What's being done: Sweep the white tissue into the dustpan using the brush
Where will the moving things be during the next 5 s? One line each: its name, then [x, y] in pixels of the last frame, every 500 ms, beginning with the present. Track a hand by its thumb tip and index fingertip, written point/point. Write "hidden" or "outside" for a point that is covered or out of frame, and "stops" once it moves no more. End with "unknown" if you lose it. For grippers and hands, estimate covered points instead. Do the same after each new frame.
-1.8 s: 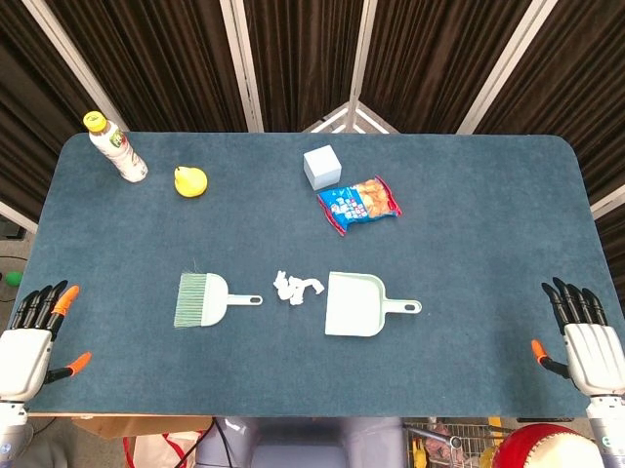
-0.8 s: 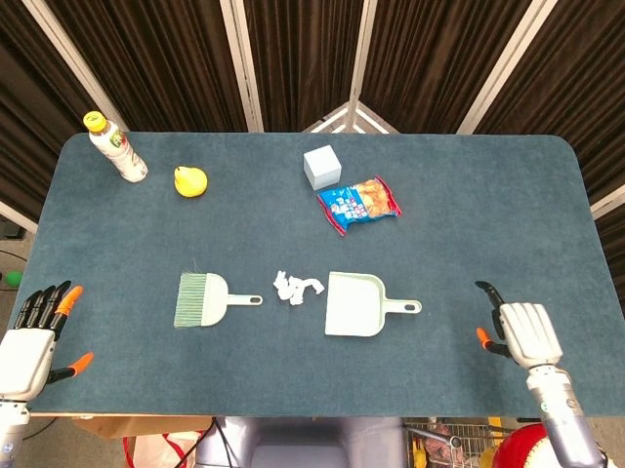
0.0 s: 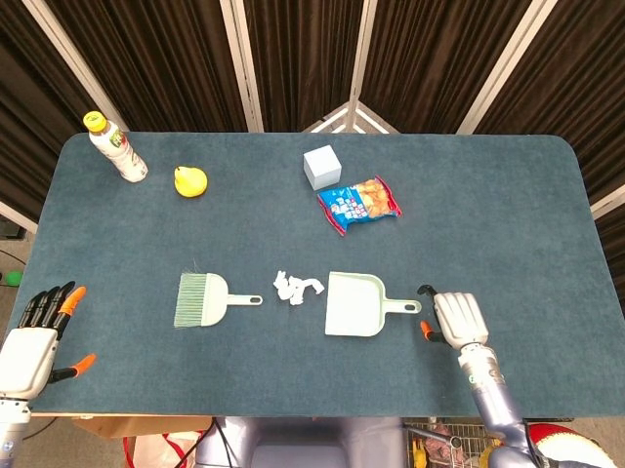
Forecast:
light green dustpan: [361, 304] [361, 304] [361, 304] [361, 307] [361, 312] [362, 314] [367, 311] [369, 309] [372, 310] stops
left robot hand: [95, 355]/[84, 288] [95, 355]/[85, 287] [94, 354]/[83, 287] [94, 354]/[84, 286] [101, 347]/[92, 280] [130, 315]/[128, 253] [190, 288]/[193, 263] [223, 293]/[225, 275] [232, 302]/[235, 285] [234, 306]/[236, 292] [241, 302]/[242, 290]
right robot hand: [422, 322]/[419, 292] [407, 319]/[404, 293] [402, 318]/[400, 298] [402, 317]/[400, 302] [403, 317]/[401, 302] [404, 317]/[401, 302] [409, 314]/[406, 298] [412, 312]/[408, 297] stops

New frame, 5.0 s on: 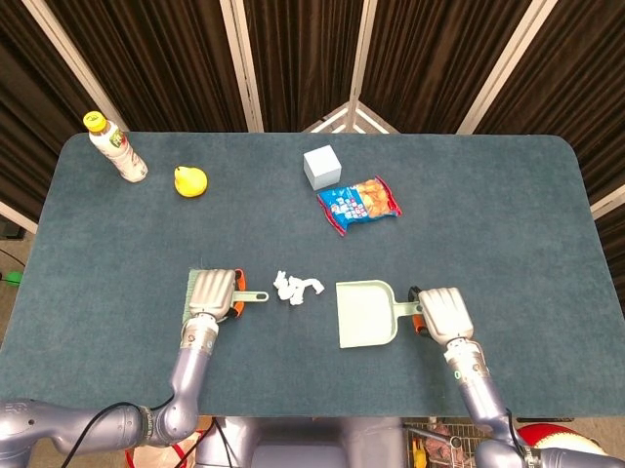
light green hand brush: [218, 296] [235, 285] [264, 283] [306, 284] [336, 277] [330, 268] [316, 278] [337, 287] [354, 287] [339, 271] [296, 248]
light green dustpan: [373, 313] [366, 304] [366, 297] [368, 297] [369, 297] [371, 296] [371, 296] [370, 298] [372, 300] stops
crumpled white tissue: [296, 288] [296, 288] [297, 288] [299, 288] hidden [330, 294] [332, 292] hidden hidden [357, 300] [358, 298]
left robot hand: [241, 302]/[242, 290] [252, 291]/[253, 278] [279, 291]/[281, 277] [322, 290]/[322, 276] [353, 280]/[353, 266] [347, 270]/[348, 256] [333, 281]/[333, 267] [353, 292]/[354, 278] [370, 293]/[371, 278] [356, 278]/[357, 262] [312, 255]/[311, 238]
right robot hand: [414, 315]/[411, 300] [407, 307]/[405, 293] [407, 301]/[405, 287] [409, 300]/[406, 287] [410, 301]/[407, 287] [413, 301]/[410, 287] [412, 300]/[410, 287] [411, 302]/[409, 288] [413, 304]/[410, 290] [414, 306]/[411, 290] [416, 306]/[409, 273]

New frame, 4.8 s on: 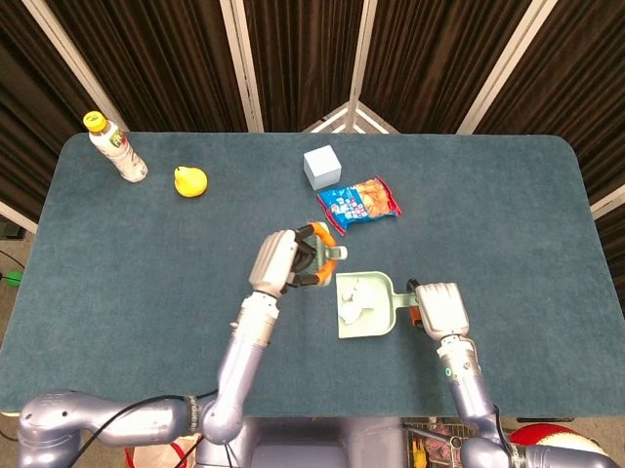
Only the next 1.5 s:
light green hand brush: [316, 255] [261, 240] [208, 245] [184, 260]
left robot hand: [333, 261]/[333, 245] [275, 250]/[276, 234] [211, 262]/[217, 232] [171, 283]/[182, 232]
right robot hand: [413, 306]/[409, 289] [422, 305]/[414, 264] [433, 305]/[424, 263] [436, 307]/[427, 265]

